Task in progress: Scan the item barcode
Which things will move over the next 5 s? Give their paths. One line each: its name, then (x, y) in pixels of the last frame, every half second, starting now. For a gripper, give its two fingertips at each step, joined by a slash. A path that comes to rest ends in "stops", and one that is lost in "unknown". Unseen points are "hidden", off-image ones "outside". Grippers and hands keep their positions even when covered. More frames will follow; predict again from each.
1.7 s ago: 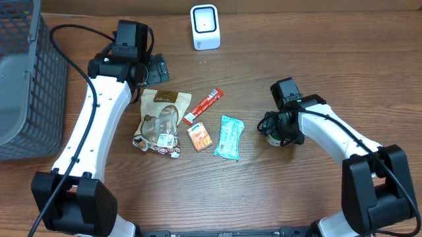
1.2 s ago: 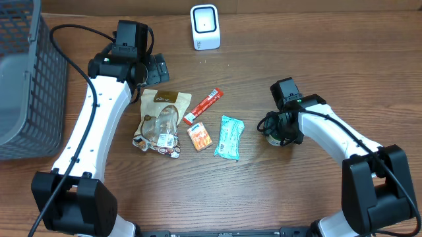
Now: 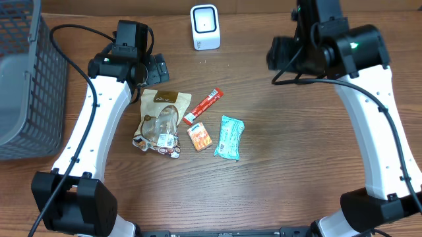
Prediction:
white jar with green lid: hidden hidden (255, 71) (258, 93) (247, 88) (245, 86) (244, 81) (249, 51) (217, 18) (201, 6) (204, 8)
robot's right gripper: (272, 60)/(296, 61) (242, 26)/(262, 26) (245, 70)/(264, 74) (248, 91)/(264, 100) (236, 83)/(249, 97) (235, 81)/(247, 97) (234, 76)/(247, 90) (246, 46)/(263, 51) (199, 19)/(218, 17) (200, 10)/(218, 8) outside

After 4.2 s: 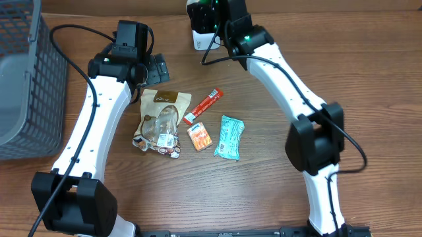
white jar with green lid: (200, 5) (202, 7) (205, 8) (205, 9) (205, 8) hidden hidden (323, 74) (332, 102) (333, 105) (334, 106)
robot's right gripper: (194, 13)/(213, 10) outside (199, 11)/(216, 9) (200, 14)/(216, 12) (199, 11)/(216, 9) outside outside (317, 78)/(337, 84) (320, 99)/(349, 110) (323, 99)/(353, 110) (291, 86)/(312, 93)

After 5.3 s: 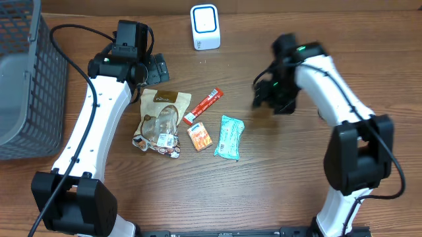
teal packet: (229, 138) (229, 138) (230, 134) (231, 130) (234, 133) (234, 133) (234, 133) (235, 127) (236, 120) (236, 115) (248, 62)
robot's right gripper: (255, 111)/(275, 114) (236, 134)/(252, 134) (240, 131)/(240, 131) (243, 123)/(243, 123) (248, 132)/(248, 132) (248, 131)/(248, 131) (248, 131)/(248, 131) (251, 128)/(251, 128) (248, 118)/(248, 118) (248, 111)/(248, 111) (265, 63)/(265, 63)

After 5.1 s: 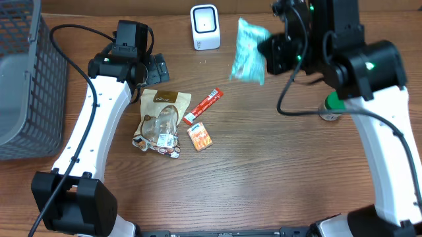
teal packet: (250, 52) (243, 5) hidden (212, 2) (212, 1) (207, 7) (208, 12) (221, 9) (260, 58) (280, 88) (290, 104)
robot's right gripper: (263, 50)/(263, 50) outside outside (221, 1)/(221, 1) (219, 10)/(219, 10) (215, 18)/(215, 18) (210, 28)/(210, 28) (219, 14)/(219, 14) (272, 69)/(272, 69) (290, 100)/(306, 99) (266, 96)/(285, 98)

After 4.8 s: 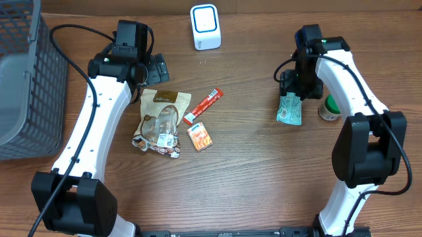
red stick sachet: (203, 107) (203, 107) (203, 107) (203, 107) (204, 107) (217, 110) (236, 114) (247, 116) stops
small orange packet: (200, 136) (200, 136) (195, 140) (193, 141) stops
robot's right gripper: (283, 97)/(304, 97) (231, 111)/(250, 111) (188, 148)/(206, 142) (200, 107)/(200, 107) (199, 110)/(199, 110) (215, 120)/(217, 120) (245, 120)/(250, 119) (254, 128)/(264, 127) (251, 133)/(261, 132) (250, 129)/(259, 128) (253, 131)/(254, 131)

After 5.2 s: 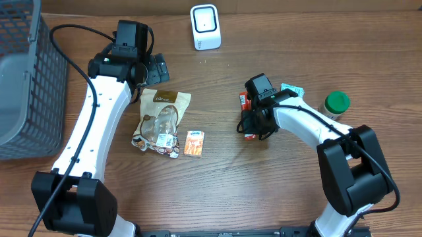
red stick sachet: (247, 116) (248, 117) (247, 116) (250, 124) (234, 133) (230, 122) (234, 96) (230, 50) (229, 16) (232, 15) (228, 22)
robot's right gripper: (253, 131)/(254, 131) (252, 131)/(256, 131) (254, 131)/(254, 131) (259, 133)/(259, 133) (249, 148)/(249, 148) (248, 152)/(248, 152) (251, 117)/(251, 117) (249, 57)/(249, 57) (248, 29)/(248, 29) (243, 26)/(243, 26) (236, 37)/(236, 37)

